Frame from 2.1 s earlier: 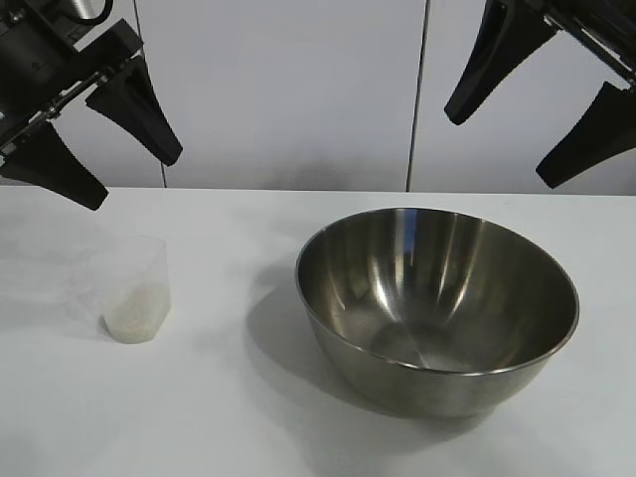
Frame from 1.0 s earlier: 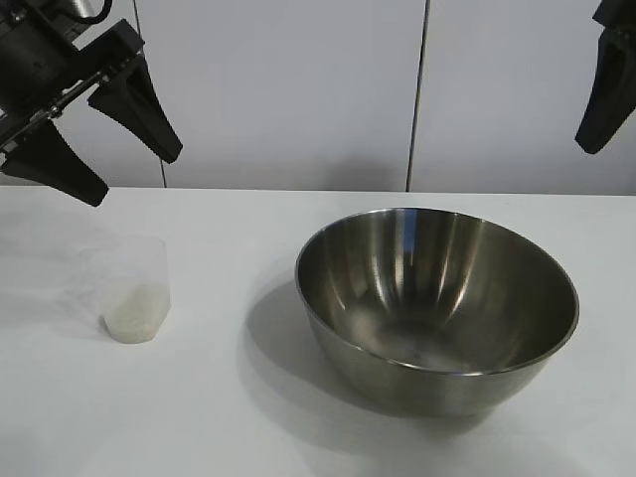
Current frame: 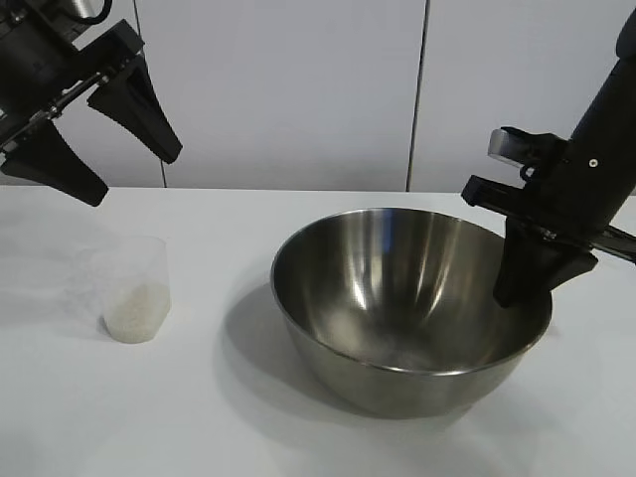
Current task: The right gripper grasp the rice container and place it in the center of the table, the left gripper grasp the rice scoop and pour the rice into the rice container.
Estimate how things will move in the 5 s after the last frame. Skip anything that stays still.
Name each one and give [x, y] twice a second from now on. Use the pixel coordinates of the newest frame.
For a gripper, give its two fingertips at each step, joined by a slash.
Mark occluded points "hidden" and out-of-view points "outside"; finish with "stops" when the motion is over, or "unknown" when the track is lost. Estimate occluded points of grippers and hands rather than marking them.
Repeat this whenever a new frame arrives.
stainless steel bowl: [410, 310] [373, 229] [284, 285] [278, 296] stops
left gripper: [174, 158]/[100, 202] [174, 158]/[100, 202] [174, 158]/[100, 202] [174, 158]/[100, 202] [174, 158]/[100, 202] [174, 158]/[100, 202] [174, 158]/[100, 202] [174, 158]/[100, 202] [174, 158]/[100, 202] [161, 141]/[87, 177] [118, 83]/[44, 94]
right gripper: [503, 300]/[520, 301] [476, 232]/[492, 236] [391, 272]/[413, 274] [391, 230]/[447, 239] [477, 144]/[558, 146] outside outside outside outside outside outside

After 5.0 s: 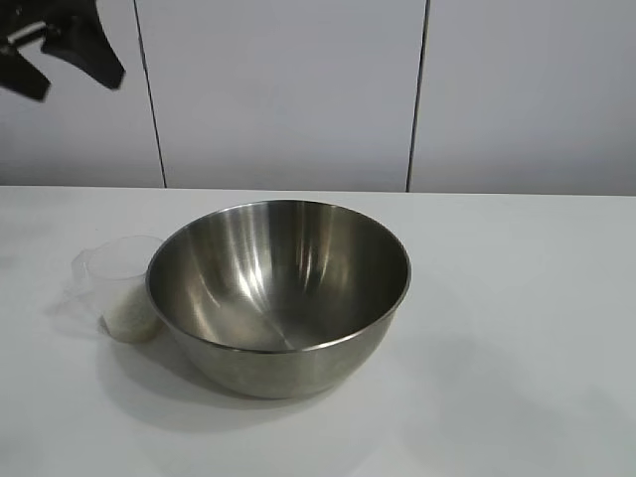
left gripper: [118, 83]/[44, 94] outside outside outside outside [77, 302]/[75, 315] [96, 302]/[95, 314] [81, 289]/[79, 301] [89, 280]/[88, 291] [101, 266]/[100, 278] [103, 257]/[101, 269]

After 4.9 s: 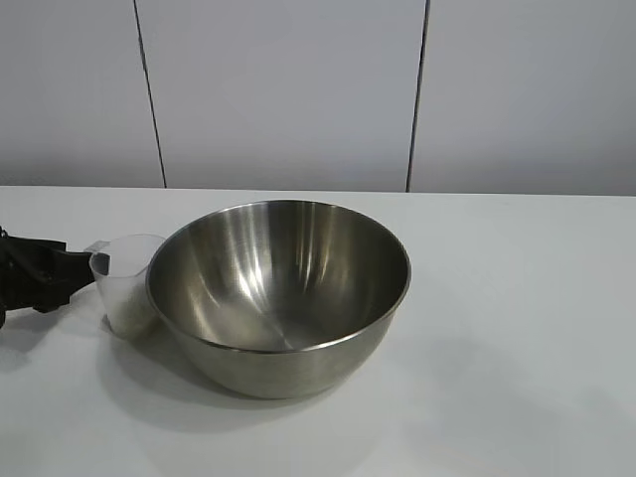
clear plastic rice scoop: [130, 282] [115, 277] [132, 216] [150, 156] [185, 135] [220, 193] [227, 208] [224, 180] [232, 138] [226, 88] [189, 27]
left gripper: [107, 258]/[105, 270] [89, 250]/[87, 262] [106, 177]/[103, 190] [123, 105]/[120, 117] [168, 70]/[165, 82] [236, 129]/[230, 140] [265, 149]/[257, 159] [273, 130]/[265, 140] [284, 95]/[276, 105] [240, 36]/[233, 45] outside

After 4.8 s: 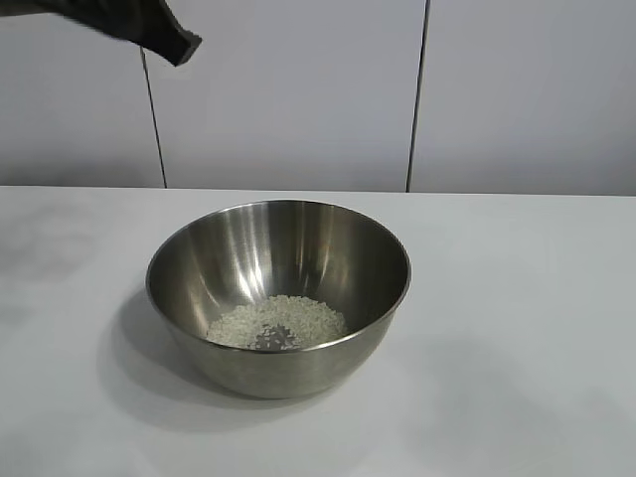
clear plastic rice scoop: [197, 14] [172, 56] [66, 146] [91, 272] [93, 288] [98, 293] stops
left gripper: outside [136, 22]/[136, 40] [17, 128]/[20, 149] [57, 252]/[56, 263] [60, 256]/[58, 268] [34, 287]/[33, 314] [10, 294]/[14, 321] outside outside outside outside

